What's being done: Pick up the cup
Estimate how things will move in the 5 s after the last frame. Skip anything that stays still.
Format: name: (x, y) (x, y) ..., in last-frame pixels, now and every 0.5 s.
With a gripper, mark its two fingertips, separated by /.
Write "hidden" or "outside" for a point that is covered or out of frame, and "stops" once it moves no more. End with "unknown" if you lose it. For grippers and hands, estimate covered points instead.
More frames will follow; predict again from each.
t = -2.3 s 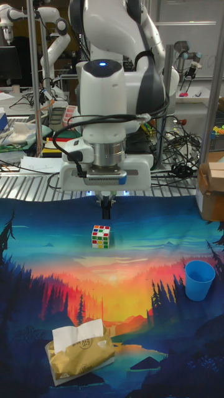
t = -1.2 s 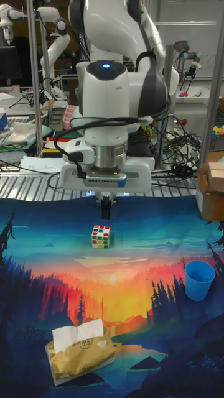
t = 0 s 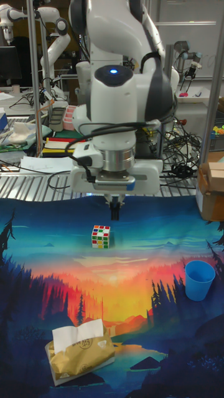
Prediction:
robot gripper: (113, 220)/(117, 220) (122, 220)/(126, 220) (131, 221)/(135, 221) (133, 221)/(137, 222) (135, 222)/(139, 222) (137, 222)/(141, 222) (138, 222)/(142, 223) (142, 225)/(146, 225) (160, 235)/(164, 235) (170, 241)/(174, 242) (177, 246)/(181, 247)

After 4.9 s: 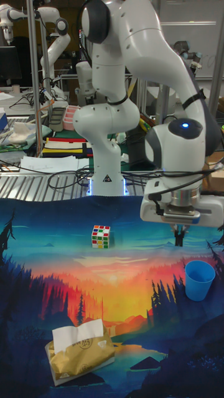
robot gripper: (177, 245)/(181, 246) (179, 249)/(184, 250) (182, 253)/(186, 254) (182, 254)/(189, 256) (180, 256)/(193, 258) (178, 257)/(197, 261) (176, 258)/(200, 263) (175, 260)/(204, 265) (173, 261)/(208, 268) (172, 263)/(208, 270) (172, 265)/(208, 272)

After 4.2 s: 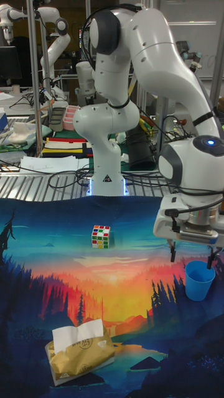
blue plastic cup: (199, 280) (199, 280) (199, 280) (199, 280) (199, 280) (200, 280) (202, 279) (202, 277) (201, 270) (182, 264) (170, 261)
robot gripper: (173, 261)/(209, 268) (172, 264)/(208, 271) (172, 266)/(208, 273) (173, 267)/(208, 274) (174, 267)/(208, 273) (180, 268)/(201, 272) (186, 269)/(195, 271) (188, 267)/(192, 267) (187, 260)/(191, 261) (167, 255)/(172, 256) (156, 252)/(160, 252)

